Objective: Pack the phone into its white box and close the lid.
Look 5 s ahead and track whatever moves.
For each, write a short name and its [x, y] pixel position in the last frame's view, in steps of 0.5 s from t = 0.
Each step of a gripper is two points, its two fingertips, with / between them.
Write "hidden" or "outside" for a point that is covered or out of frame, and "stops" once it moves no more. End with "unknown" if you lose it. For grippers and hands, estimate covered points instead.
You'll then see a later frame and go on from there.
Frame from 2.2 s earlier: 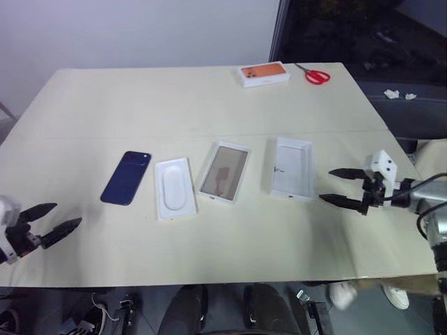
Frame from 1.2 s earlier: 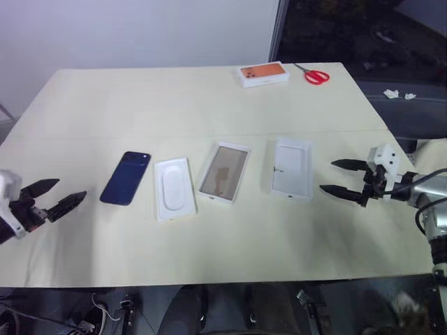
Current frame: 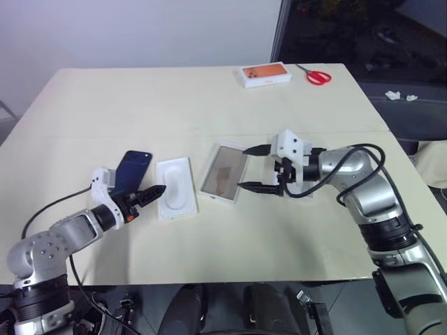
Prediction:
white insert tray: [175, 188] [181, 188] [181, 188] [174, 182] [168, 175] [164, 171] [161, 171] [165, 170] [179, 171] [191, 176] [194, 178]
white box base with brown interior: [224, 172] [224, 172] [224, 172] [224, 172] [224, 172] [224, 172] [224, 172] [226, 179] [227, 191] stops
left gripper: [166, 186]/[165, 188] [171, 184]/[170, 187] [170, 185]/[169, 187] [163, 179]/[161, 181] [155, 172]/[153, 175] [150, 168]/[149, 171] [148, 168]/[147, 171] [152, 166]/[150, 169] [166, 167]/[164, 170] [179, 172]/[177, 175] [182, 174]/[180, 176]
right gripper: [242, 152]/[237, 184] [242, 152]/[236, 184] [243, 153]/[237, 185] [233, 158]/[227, 190] [225, 164]/[219, 195] [224, 172]/[218, 201] [223, 186]/[218, 204] [227, 204]/[224, 209] [232, 207]/[231, 220] [234, 191]/[233, 215] [243, 184]/[243, 208]

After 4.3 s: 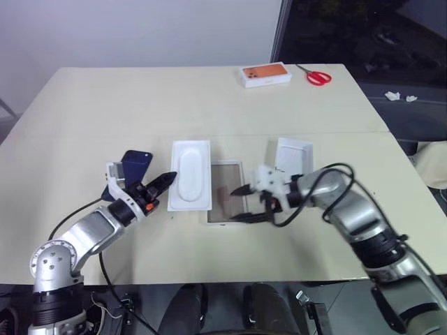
white insert tray: [190, 175] [193, 177] [196, 179] [212, 183] [219, 188] [224, 192] stops
left gripper: [177, 172]/[176, 174] [181, 173]/[179, 176] [184, 174]/[182, 177] [199, 178]/[198, 181] [199, 178]/[198, 182] [189, 172]/[187, 177] [164, 178]/[180, 182] [160, 174]/[176, 181] [143, 172]/[159, 176] [118, 169]/[129, 171] [117, 175]/[119, 179]
right gripper: [230, 194]/[229, 218] [240, 187]/[239, 211] [249, 179]/[249, 204] [247, 176]/[246, 200] [245, 174]/[242, 193] [236, 173]/[235, 182] [225, 176]/[224, 178] [219, 174]/[219, 176] [209, 164]/[208, 166] [181, 163]/[180, 165] [172, 172]/[171, 174]

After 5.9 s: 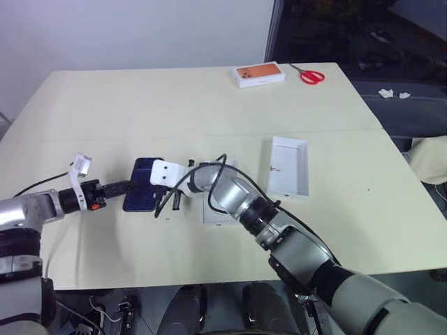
left gripper: [140, 183]/[131, 188] [144, 183]/[136, 188] [147, 182]/[140, 188] [153, 183]/[147, 189] [156, 185]/[151, 191] [154, 192]/[151, 195] [152, 191]/[150, 194] [150, 188]/[148, 191] [151, 186]/[150, 189] [154, 186]/[153, 189] [156, 186]/[154, 189]
right gripper: [156, 184]/[156, 186] [159, 184]/[159, 186] [162, 184]/[161, 186] [162, 184]/[162, 187] [162, 185]/[161, 188] [161, 186]/[160, 189] [165, 178]/[162, 183] [171, 164]/[167, 173] [198, 179]/[195, 206] [214, 207]/[214, 225] [215, 213]/[216, 227]

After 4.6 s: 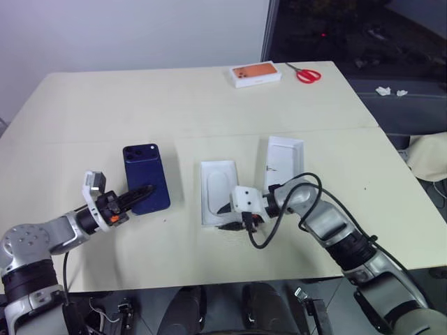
dark blue phone: [146, 179] [147, 178] [147, 178] [147, 177] [147, 174] [145, 172] [150, 171] [150, 173] [151, 174] [164, 175] [177, 178]
white insert tray: [220, 192] [219, 192] [217, 191] [209, 188] [198, 181] [193, 180] [197, 183] stops
white box base with brown interior: [220, 193] [219, 193] [217, 192] [209, 189] [198, 182] [193, 181] [197, 184] stops
left gripper: [155, 186]/[154, 189] [156, 186]/[155, 189] [157, 185]/[155, 188] [156, 184]/[155, 187] [155, 181]/[154, 184] [153, 179]/[152, 182] [159, 179]/[157, 181] [159, 180]/[157, 183] [161, 181]/[159, 184] [172, 183]/[171, 186] [183, 186]/[182, 189]
right gripper: [217, 213]/[217, 228] [215, 213]/[216, 227] [213, 213]/[214, 226] [206, 210]/[207, 220] [193, 202]/[193, 212] [188, 199]/[187, 225] [198, 187]/[193, 214] [194, 181]/[192, 187] [192, 184]/[191, 187] [203, 163]/[202, 165] [222, 159]/[219, 171]

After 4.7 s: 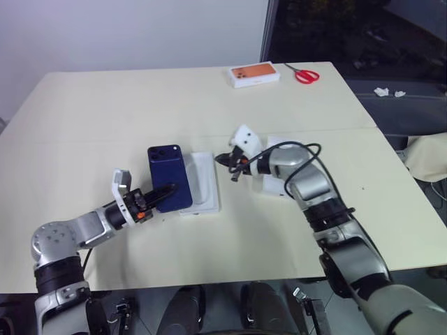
dark blue phone: [170, 178] [181, 178] [189, 178] [192, 178] [198, 178] [203, 180] [203, 182] [203, 182] [205, 182] [215, 182] [236, 184]
white box base with brown interior: [200, 184] [200, 184] [200, 184] [201, 183] [203, 183] [203, 183] [203, 183] [203, 183] [206, 183] [216, 183] [237, 185]
white box lid: [292, 169] [292, 169] [292, 169] [292, 169] [292, 169] [292, 169] [292, 169] [292, 169] [292, 169] [294, 169] [303, 170]
left gripper: [177, 186]/[176, 188] [187, 186]/[186, 189] [195, 180]/[191, 186] [199, 172]/[191, 182] [200, 176]/[192, 184] [195, 177]/[186, 183] [185, 171]/[179, 176] [176, 168]/[174, 170] [183, 174]/[181, 177] [198, 179]/[197, 182] [218, 180]/[217, 183]
right gripper: [215, 157]/[214, 159] [226, 160]/[223, 180] [232, 163]/[226, 193] [229, 165]/[223, 195] [225, 166]/[220, 195] [225, 163]/[219, 192] [218, 166]/[214, 185] [215, 172]/[214, 174] [223, 178]/[222, 181] [235, 183]/[234, 186] [256, 182]/[255, 185]

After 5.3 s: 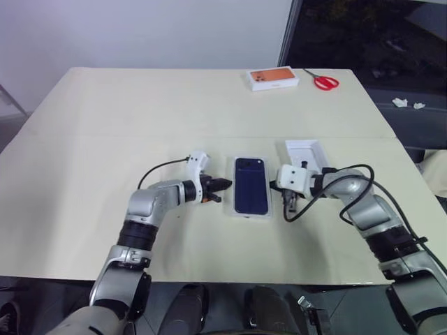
white box lid: [311, 169] [311, 167] [305, 167] [309, 163] [310, 163] [309, 164] [295, 144] [244, 135] [214, 168] [218, 179] [221, 182]
left gripper: [232, 181]/[231, 184] [237, 183]/[237, 185] [222, 175]/[238, 184] [185, 165]/[201, 179] [174, 172]/[187, 196] [182, 170]/[197, 192] [181, 168]/[197, 190] [172, 157]/[189, 177] [170, 150]/[188, 169] [198, 174]/[201, 177] [212, 181]/[214, 184]
right gripper: [270, 183]/[270, 186] [275, 176]/[275, 190] [281, 165]/[277, 194] [294, 158]/[276, 174] [291, 176]/[281, 180] [288, 181]/[283, 184] [284, 157]/[281, 162] [244, 152]/[240, 151] [219, 188]/[214, 184] [219, 194]/[215, 190] [221, 195]/[216, 191]

